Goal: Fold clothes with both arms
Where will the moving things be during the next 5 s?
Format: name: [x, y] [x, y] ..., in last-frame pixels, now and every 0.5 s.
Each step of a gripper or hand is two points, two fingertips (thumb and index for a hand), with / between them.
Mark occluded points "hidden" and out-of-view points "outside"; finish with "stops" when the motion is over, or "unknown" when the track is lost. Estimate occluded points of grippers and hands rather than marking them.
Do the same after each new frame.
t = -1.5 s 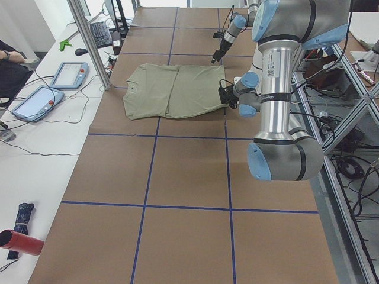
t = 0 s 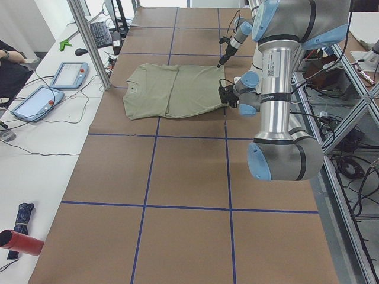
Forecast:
olive green shirt: [174, 91] [174, 91] [174, 91] [175, 90] [180, 89] [185, 88] [182, 89] [177, 91] [175, 91] stops
robot's left gripper: [227, 103]/[226, 102] [227, 103]/[227, 102] [227, 102]/[227, 102] [228, 99]/[227, 98] [238, 79]/[238, 79] [230, 71]/[230, 70] [203, 78]/[203, 77] [181, 87]/[181, 86] [163, 96]/[163, 96] [158, 107]/[158, 106] [152, 110]/[152, 109]
robot's right gripper: [217, 68]/[221, 66] [218, 69]/[222, 66] [218, 69]/[220, 67] [218, 65]/[218, 65] [224, 45]/[224, 45] [219, 40]/[220, 40] [198, 44]/[198, 43] [178, 49]/[179, 49] [167, 57]/[167, 57] [158, 61]/[158, 61] [155, 59]/[155, 59]

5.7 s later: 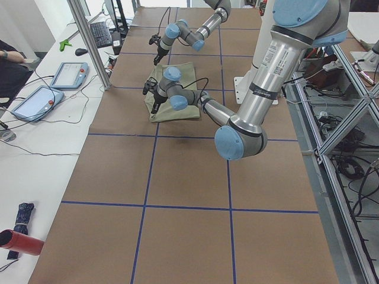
human hand on the left: outside [1, 60]/[2, 63] [2, 60]/[3, 63] [3, 60]/[5, 62] [4, 60]/[6, 63] [5, 61]/[8, 64] [13, 66]/[18, 70] [17, 69]/[23, 73] [19, 71]/[26, 75] stops
robot's left gripper: [152, 113]/[154, 108] [161, 109]/[166, 97] [179, 106]/[183, 94] [197, 109]/[200, 96] [203, 113]/[204, 102] [200, 116]/[202, 106] [198, 116]/[199, 108] [196, 118]/[197, 111] [196, 119]/[197, 112] [196, 114]/[196, 113] [179, 119]/[179, 119]
robot's right gripper: [155, 65]/[157, 63] [158, 59]/[162, 53] [158, 55]/[162, 49] [159, 54]/[163, 48] [160, 53]/[164, 47] [162, 52]/[165, 46] stops

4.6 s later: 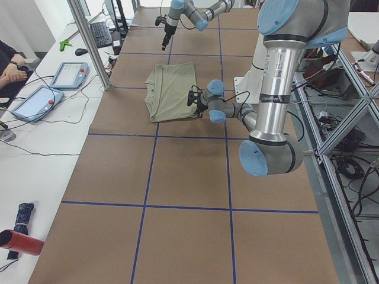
olive green shirt: [172, 92] [169, 94] [163, 99] [154, 106] [149, 109] stops
robot's left gripper: [195, 114]/[195, 113] [175, 121]/[175, 121] [142, 132]/[143, 132] [117, 130]/[117, 130] [110, 139]/[114, 135] [115, 129]/[125, 119] [129, 116]/[137, 103] [135, 115]/[143, 102] stops
robot's right gripper: [163, 51]/[166, 45] [163, 51]/[166, 45] [163, 52]/[167, 46] [164, 52]/[167, 46] [164, 54]/[168, 48] [163, 55]/[166, 50] [158, 63]/[163, 58] [159, 69]/[164, 65] [160, 76]/[164, 72] [161, 83]/[164, 79] [165, 86]/[167, 83]

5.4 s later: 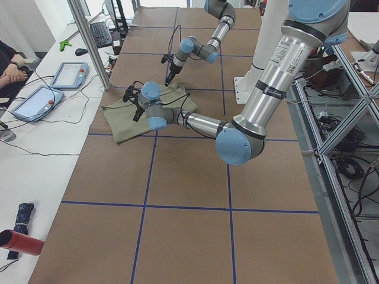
olive green shirt: [147, 111] [147, 111] [149, 109] [157, 104] [165, 100] [173, 96] [182, 92] stops
robot's right gripper: [166, 86]/[168, 84] [167, 87]/[169, 84] [168, 86]/[168, 85] [177, 79]/[177, 79] [198, 73]/[198, 73] [208, 70]/[208, 70] [210, 71]/[211, 67] [210, 76]/[210, 67] [213, 80]/[211, 71] [212, 81]/[211, 74] [214, 82]/[212, 75]

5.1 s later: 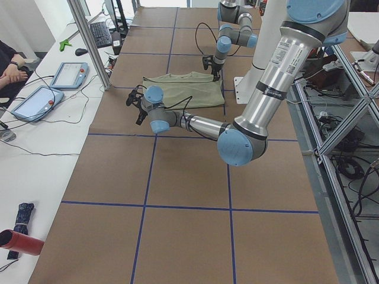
robot's right gripper: [214, 82]/[212, 75] [214, 82]/[213, 77] [215, 82]/[213, 78] [215, 82]/[214, 79] [215, 77]/[215, 77] [215, 70]/[215, 70] [215, 69]/[215, 69] [213, 72]/[212, 65] [208, 75]/[207, 66] [202, 77]/[201, 68] [200, 79]/[198, 69]

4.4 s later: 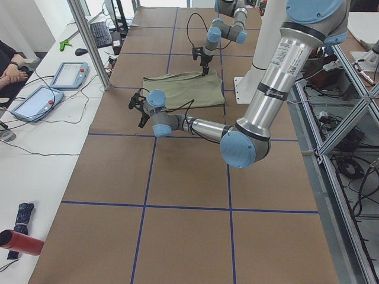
robot's left gripper: [141, 124]/[148, 112] [142, 124]/[149, 112] [142, 124]/[149, 112] [142, 124]/[149, 111] [142, 123]/[149, 111] [142, 123]/[149, 111] [143, 124]/[149, 111] [143, 124]/[149, 111] [143, 123]/[149, 110] [149, 116]/[155, 103] [176, 103]/[179, 89]
robot's right gripper: [203, 76]/[201, 67] [200, 79]/[198, 70] [198, 76]/[196, 66] [194, 70]/[192, 60] [189, 67]/[189, 57] [180, 75]/[180, 65] [172, 80]/[172, 70] [169, 78]/[170, 68] [167, 68]/[167, 58] [168, 59]/[168, 50] [178, 48]/[180, 42]

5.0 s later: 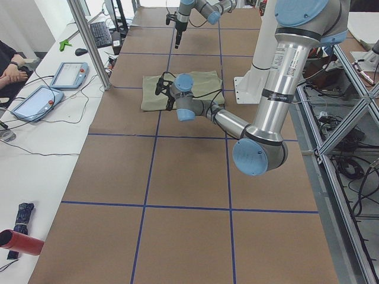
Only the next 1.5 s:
robot's left gripper: [175, 103]/[178, 89] [200, 98]/[200, 84] [216, 103]/[213, 91] [222, 106]/[219, 95]
robot's right gripper: [178, 48]/[179, 42] [186, 50]/[189, 47] [189, 51]/[192, 49] [189, 52]/[193, 49]

